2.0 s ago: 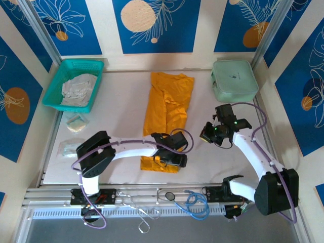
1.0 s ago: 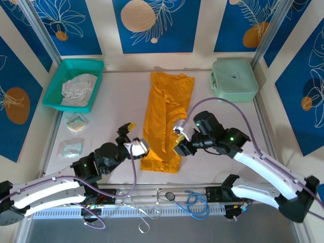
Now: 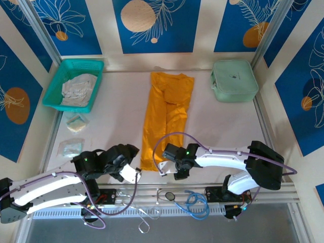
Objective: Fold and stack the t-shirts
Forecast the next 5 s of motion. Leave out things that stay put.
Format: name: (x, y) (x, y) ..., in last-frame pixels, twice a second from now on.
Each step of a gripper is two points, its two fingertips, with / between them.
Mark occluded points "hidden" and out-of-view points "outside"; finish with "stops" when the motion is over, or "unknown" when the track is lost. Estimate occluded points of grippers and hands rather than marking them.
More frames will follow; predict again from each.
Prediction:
orange t-shirt: (166, 120) (166, 120) (167, 120) (167, 120) (167, 120) (166, 121) (166, 121) (166, 121) (166, 115) (166, 112) (166, 111)
robot's left gripper: (137, 152)/(127, 170) (138, 159)/(126, 174) (143, 164)/(135, 172) (143, 164)/(136, 171) (144, 165)/(141, 167) (143, 166)/(143, 166) (138, 167)/(138, 167) (143, 159)/(143, 159) (150, 118)/(150, 119) (151, 107)/(151, 108) (152, 101)/(152, 108)
robot's right gripper: (178, 175)/(176, 167) (181, 173)/(178, 165) (180, 173)/(179, 168) (177, 170)/(176, 168) (177, 169)/(177, 168) (177, 169)/(177, 168) (178, 168)/(178, 168) (183, 157)/(183, 157) (184, 124)/(184, 123) (185, 113)/(185, 113) (184, 113)/(187, 110)

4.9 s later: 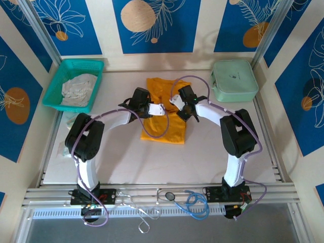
orange t-shirt: (166, 111) (166, 111) (166, 111) (166, 111) (166, 111) (166, 111) (166, 111) (166, 112) (167, 113) (169, 116) (166, 121)
robot's left gripper: (152, 105)/(152, 108) (144, 82)/(148, 94) (138, 82)/(144, 99) (147, 117)/(142, 134) (151, 132)/(143, 147) (149, 129)/(142, 143) (147, 134)/(142, 144) (146, 137)/(142, 143) (143, 140)/(143, 140) stops
robot's right gripper: (184, 113)/(185, 112) (190, 102)/(196, 99) (193, 104)/(200, 99) (180, 138)/(180, 129) (183, 152)/(180, 144) (183, 146)/(181, 137) (182, 146)/(181, 138) (181, 144)/(180, 139) (180, 142)/(180, 141) (183, 150)/(183, 150) (188, 148)/(188, 148)

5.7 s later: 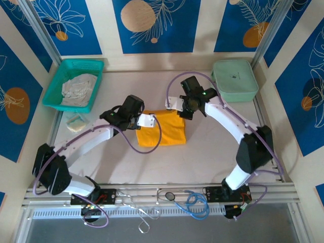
orange t-shirt: (161, 128) (162, 126) (161, 124) (161, 124) (161, 124) (161, 124) (162, 121) (163, 116) (166, 94) (163, 90) (163, 89)
robot's left gripper: (138, 115)/(138, 115) (142, 109)/(142, 109) (140, 90)/(143, 105) (112, 67)/(130, 80) (117, 104)/(132, 109) (127, 125)/(139, 127) (134, 127)/(143, 127) (145, 118)/(146, 118) (147, 97)/(147, 97) (140, 90)/(147, 92) (134, 75)/(148, 80)
robot's right gripper: (180, 112)/(180, 111) (178, 111)/(178, 111) (178, 106)/(187, 95) (193, 88)/(211, 80) (198, 113)/(209, 116) (178, 128)/(189, 130) (181, 130)/(187, 131) (182, 122)/(182, 122) (184, 95)/(184, 96) (181, 93)/(182, 94) (179, 84)/(190, 88)

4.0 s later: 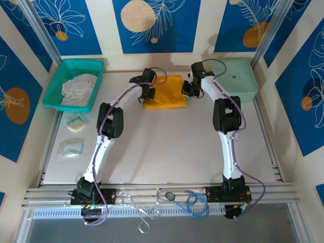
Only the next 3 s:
robot's left gripper: (147, 96)/(147, 96) (140, 90)/(147, 92) (134, 73)/(148, 78) (116, 68)/(136, 73) (99, 107)/(119, 111) (98, 120)/(115, 123) (95, 114)/(113, 115)
robot's right gripper: (183, 95)/(184, 95) (180, 93)/(183, 94) (180, 84)/(191, 87) (192, 87)/(205, 90) (212, 114)/(225, 116) (208, 122)/(221, 121) (205, 111)/(221, 110)

